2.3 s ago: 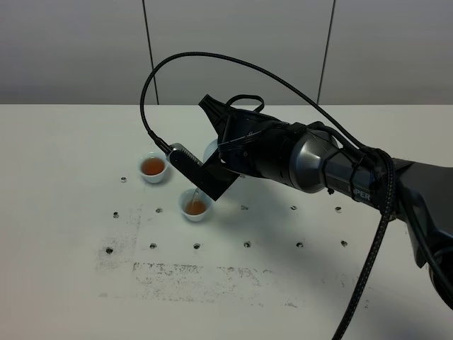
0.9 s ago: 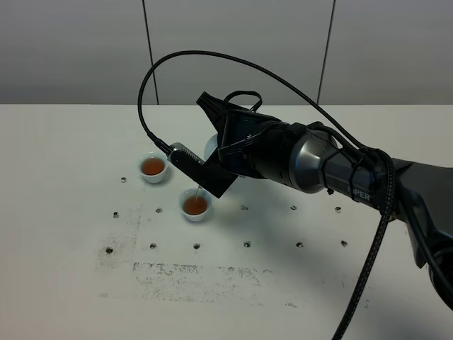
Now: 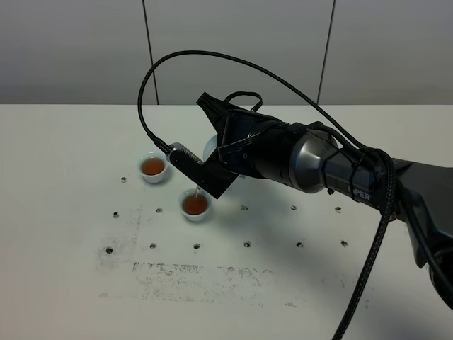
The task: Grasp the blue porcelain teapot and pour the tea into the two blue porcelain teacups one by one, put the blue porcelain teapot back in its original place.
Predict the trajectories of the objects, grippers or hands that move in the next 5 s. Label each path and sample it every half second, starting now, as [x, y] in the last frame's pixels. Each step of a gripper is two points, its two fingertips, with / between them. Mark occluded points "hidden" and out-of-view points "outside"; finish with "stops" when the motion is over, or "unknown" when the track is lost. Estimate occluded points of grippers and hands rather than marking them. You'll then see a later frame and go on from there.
pale blue porcelain teapot: [224, 154] [218, 158] [213, 161] [216, 183] [225, 208] [229, 213] [247, 213] [279, 217] [311, 221] [306, 218] [303, 222]
black robot gripper: [239, 147]/[243, 140] [239, 156]/[243, 149] [239, 166]/[243, 158] [236, 200]/[242, 195] [238, 233]/[246, 229] [242, 239]/[250, 236] [260, 240]/[268, 236] [291, 244]/[299, 241] [323, 249]/[330, 245] [317, 245]/[325, 243] [314, 249]/[322, 246]

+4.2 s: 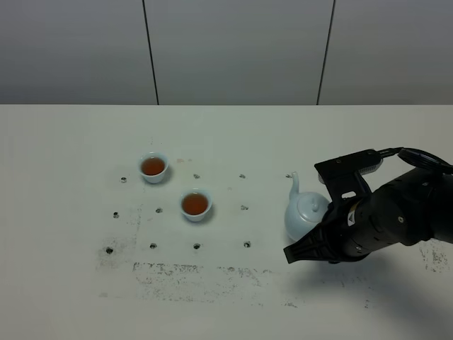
pale blue porcelain teapot: [307, 216] [304, 220] [302, 224] stops
black robot gripper: [319, 244]/[326, 241] [316, 247]/[324, 244] [313, 250]/[321, 247] [311, 252]/[320, 249] [297, 247]/[331, 234] [368, 178]/[400, 169] outside outside outside outside outside

